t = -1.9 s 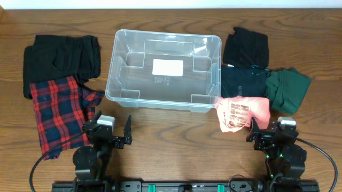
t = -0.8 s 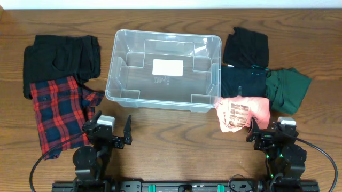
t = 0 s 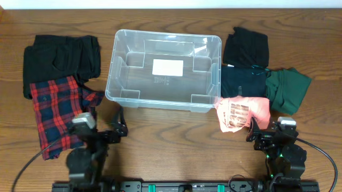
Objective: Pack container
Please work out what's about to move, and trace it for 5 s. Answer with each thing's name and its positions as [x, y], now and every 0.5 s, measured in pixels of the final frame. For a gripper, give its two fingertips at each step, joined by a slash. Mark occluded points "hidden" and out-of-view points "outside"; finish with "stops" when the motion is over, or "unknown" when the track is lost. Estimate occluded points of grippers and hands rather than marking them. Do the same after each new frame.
red and navy plaid garment: [63, 115] [63, 115] [63, 115] [63, 115] [65, 114] [67, 113] [65, 110] [50, 97] [123, 45] [170, 51] [184, 61]
robot's left gripper: [94, 109]/[118, 106] [81, 104]/[107, 95] [45, 98]/[74, 84] [16, 139]/[28, 114] [26, 131]/[38, 111] [40, 123]/[48, 111] [53, 114]/[54, 113] [32, 89]/[33, 89] [102, 27]/[104, 28] [172, 40]/[173, 40] [174, 54]/[175, 54]

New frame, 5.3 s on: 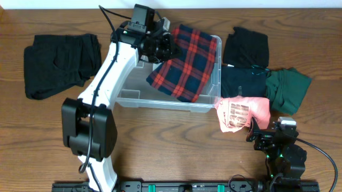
red and navy plaid garment: [186, 64] [185, 69] [184, 73] stops
large black garment: [61, 63] [61, 63] [61, 63] [61, 63] [61, 63] [61, 63] [61, 63] [62, 63] [64, 63] [41, 58] [128, 38]
robot's left gripper: [181, 53]/[182, 52] [176, 70]/[177, 69] [156, 74]/[168, 68] [113, 42]/[126, 34] [16, 87]/[31, 67] [21, 115]/[33, 95] [24, 106]/[35, 89] [34, 91]/[45, 79] [46, 86]/[46, 86] [18, 44]/[19, 44] [113, 17]/[114, 18]

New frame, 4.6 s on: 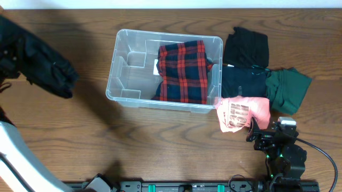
red and navy plaid garment: [184, 73] [184, 73] [182, 73] [179, 74] stops
large black garment: [35, 57] [151, 33] [153, 44] [156, 55] [159, 67] [156, 68] [151, 74] [147, 78] [145, 78] [145, 80] [145, 82]
clear plastic bin: [166, 71] [166, 71] [163, 72] [160, 73] [157, 74] [155, 76] stops
robot's left gripper: [19, 35]/[20, 35] [141, 18]/[142, 19] [187, 41]/[188, 42] [145, 66]/[146, 67] [123, 78]/[124, 78] [123, 78]/[124, 78] [116, 82]/[117, 82] [106, 91]/[119, 89] [113, 72]/[118, 71] [126, 89]/[130, 88] [126, 87]/[131, 87]

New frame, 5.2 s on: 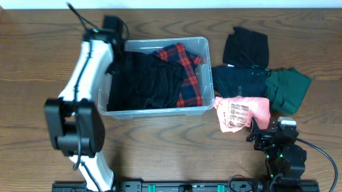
green garment: [287, 90] [287, 90] [287, 90] [287, 90] [287, 90] [287, 90] [287, 90] [287, 90] [287, 90] [289, 82] [255, 52]
robot's left gripper: [115, 68]/[126, 68] [55, 53]/[77, 48] [30, 68]/[61, 56] stops
robot's right gripper: [253, 117]/[280, 120] [253, 117]/[280, 120] [253, 117]/[280, 120] [250, 117]/[276, 119] [253, 102]/[277, 100] [247, 61]/[270, 66] [290, 66]/[308, 82] [291, 88]/[305, 104] [290, 89]/[297, 97] [292, 88]/[293, 89] [281, 36]/[281, 35]

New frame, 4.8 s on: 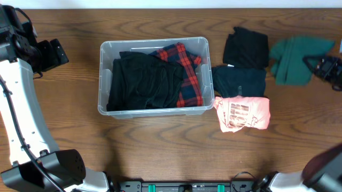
green garment: [298, 59] [191, 41] [134, 75] [134, 77] stops
small black garment: [246, 48] [246, 48] [246, 48] [246, 48] [246, 48] [246, 48] [245, 48] [246, 33] [223, 25] [173, 63] [180, 70]
robot's right gripper: [304, 55]/[305, 56] [198, 34]/[198, 33] [139, 74]/[139, 74] [146, 74]/[154, 74] [244, 29]/[260, 34] [259, 51]/[271, 60] [253, 53]/[260, 59] [255, 47]/[256, 47] [227, 13]/[227, 13] [185, 60]/[185, 60] [193, 70]/[193, 70]

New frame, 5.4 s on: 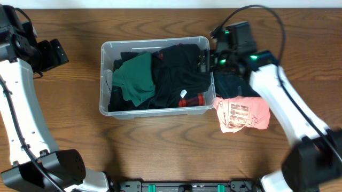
navy folded garment: [240, 82] [240, 82] [239, 82] [240, 76] [235, 51] [175, 47] [156, 72] [160, 71] stops
robot's right gripper: [196, 57]/[212, 58] [270, 49]/[289, 59] [257, 72]/[268, 82] [250, 79]/[250, 80] [262, 32]/[262, 32] [180, 43]/[180, 43] [175, 70]/[175, 70] [187, 55]/[203, 56] [280, 58]/[302, 68] [266, 90]/[283, 100] [252, 98]/[266, 105]

